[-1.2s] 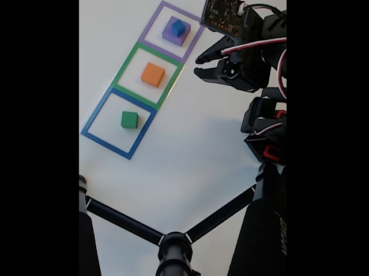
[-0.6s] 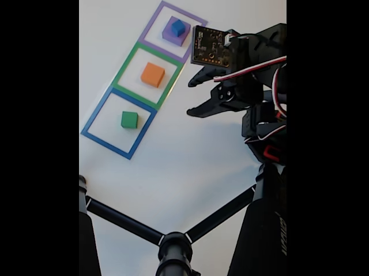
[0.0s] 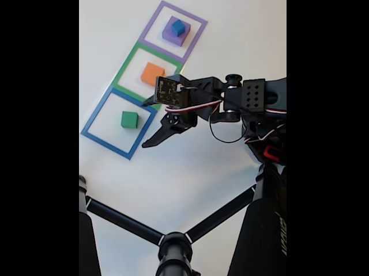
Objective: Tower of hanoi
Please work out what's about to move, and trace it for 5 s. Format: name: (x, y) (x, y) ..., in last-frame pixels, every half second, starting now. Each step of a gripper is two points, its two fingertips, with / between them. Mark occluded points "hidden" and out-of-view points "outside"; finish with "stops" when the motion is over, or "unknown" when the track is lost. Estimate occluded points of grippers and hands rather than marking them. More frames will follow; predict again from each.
green cube: (130, 120) (130, 120) (130, 120) (130, 120) (130, 119) (129, 117) (125, 100) (151, 68) (184, 38) (187, 28) (176, 38)
black robot gripper: (142, 105)/(142, 146) (137, 102)/(136, 144) (131, 99)/(129, 142) (129, 103)/(129, 144) (130, 107)/(128, 135) (129, 108)/(126, 126) (126, 89)/(122, 110) (154, 55)/(146, 81) (190, 25)/(177, 51) (193, 17)/(179, 39) (181, 28)/(168, 48)

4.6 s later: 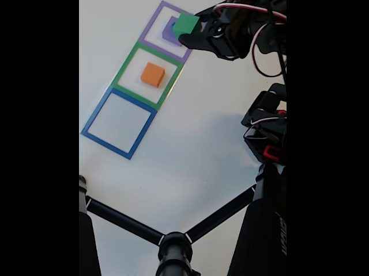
green cube: (187, 27) (173, 40) (159, 54) (154, 64) (155, 70) (154, 69) stops
black robot gripper: (193, 16)/(179, 38) (179, 31)/(165, 50) (165, 46)/(152, 63) (159, 56)/(148, 72) (160, 62)/(150, 78) (158, 61)/(148, 77) (157, 61)/(148, 77) (158, 59)/(147, 79) (164, 51)/(150, 74) (202, 34)/(191, 50) (241, 18)/(231, 26)

